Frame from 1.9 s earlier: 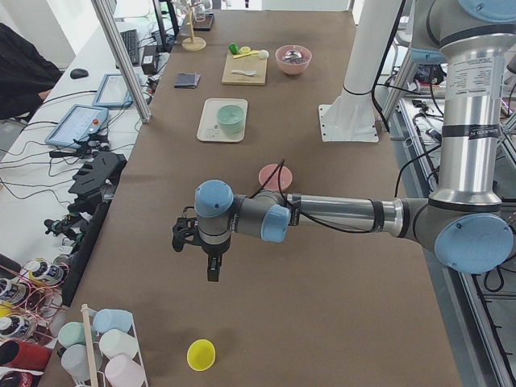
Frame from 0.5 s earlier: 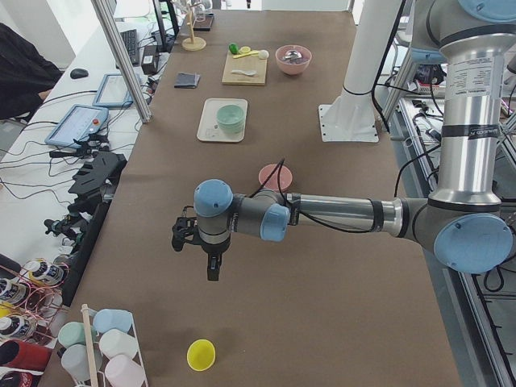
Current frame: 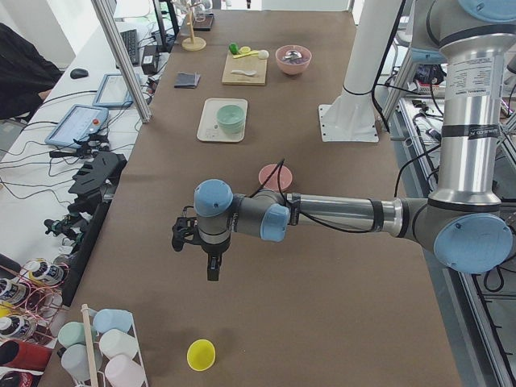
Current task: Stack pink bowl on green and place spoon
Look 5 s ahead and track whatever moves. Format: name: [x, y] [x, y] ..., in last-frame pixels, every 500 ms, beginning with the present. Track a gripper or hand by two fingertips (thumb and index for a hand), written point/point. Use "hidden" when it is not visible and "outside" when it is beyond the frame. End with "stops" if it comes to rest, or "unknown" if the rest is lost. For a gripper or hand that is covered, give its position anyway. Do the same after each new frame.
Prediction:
robot's left gripper: [215, 276]/[219, 248] [215, 275]/[219, 247] [215, 275]/[219, 247] [214, 275]/[218, 247] [214, 275]/[218, 247] [215, 274]/[219, 247] [212, 270]/[216, 242] [203, 259]/[209, 232] [199, 252]/[207, 225] [202, 234]/[208, 209] [213, 204]/[217, 181]

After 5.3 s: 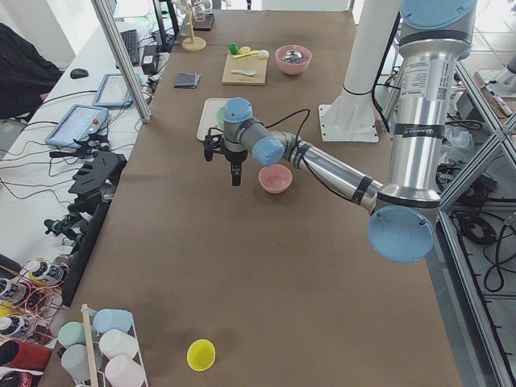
small pink bowl: [275, 178] [275, 178] [275, 178] [275, 178] [275, 178] [275, 174] [257, 150] [234, 121] [225, 103] [216, 85] [216, 84]
robot's left gripper: [234, 186]/[234, 166] [257, 195]/[256, 174] [274, 198]/[271, 178] [276, 199]/[273, 182] [275, 196]/[274, 188] [279, 184]/[279, 184] [262, 162]/[262, 161] [235, 125]/[234, 124] [222, 100]/[222, 99] stops
robot's right gripper: [250, 10]/[251, 5] [250, 10]/[251, 6] [251, 11]/[252, 7] [252, 13]/[252, 8] [251, 13]/[252, 9] [248, 12]/[249, 7] [243, 27]/[245, 22] [240, 55]/[243, 47] [238, 71]/[241, 63] [240, 75]/[242, 67] [241, 74]/[242, 70]

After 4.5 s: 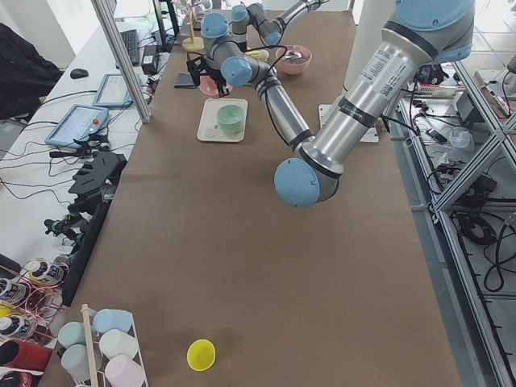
small pink bowl: [215, 84] [217, 84] [218, 85] [222, 90] [227, 96] [228, 100] [228, 105] [228, 110] stops
robot's left gripper: [222, 96]/[222, 95] [223, 96]/[223, 95] [224, 96]/[224, 95] [226, 92]/[226, 92] [231, 104]/[231, 103] [230, 112]/[230, 111] [229, 117]/[229, 116] [230, 119]/[229, 119] [232, 120]/[232, 119] [233, 120]/[233, 119] [233, 123]/[231, 115]
robot's right gripper: [240, 75]/[242, 67] [241, 74]/[242, 70] [240, 72]/[240, 71] [234, 66]/[234, 65] [230, 65]/[231, 64] stops

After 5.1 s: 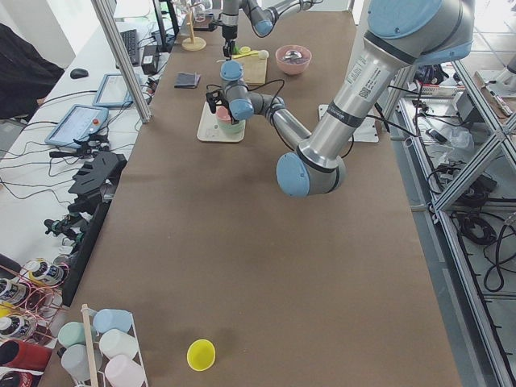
white spoon: [231, 62] [228, 73] [225, 84] [223, 95] [223, 105] [223, 111] stops
robot's left gripper: [233, 124]/[230, 114] [222, 126]/[216, 108] [214, 168]/[211, 147] [214, 179]/[212, 158] [214, 180]/[212, 159] [211, 180]/[210, 159] [206, 179]/[205, 158] [205, 182]/[204, 161] [196, 201]/[197, 179] [201, 258]/[211, 232] [221, 307]/[231, 278]
robot's right gripper: [227, 64]/[228, 63] [221, 63]/[223, 62] [218, 73]/[219, 73] [217, 94]/[218, 93] [217, 97]/[219, 96] [216, 90]/[223, 88] [220, 62]/[225, 56] [228, 40]/[228, 30] [242, 23]/[240, 16] [259, 17]/[258, 11] [264, 12]/[263, 6]

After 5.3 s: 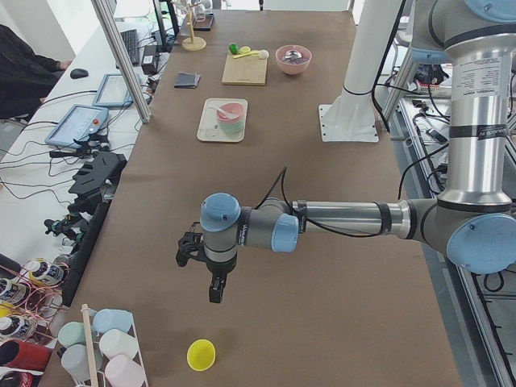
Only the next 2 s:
person's hand: [69, 66]/[73, 61] [70, 63]/[75, 58] [72, 60]/[77, 55] stops
robot's left gripper: [218, 294]/[225, 265] [217, 280]/[222, 251] stops

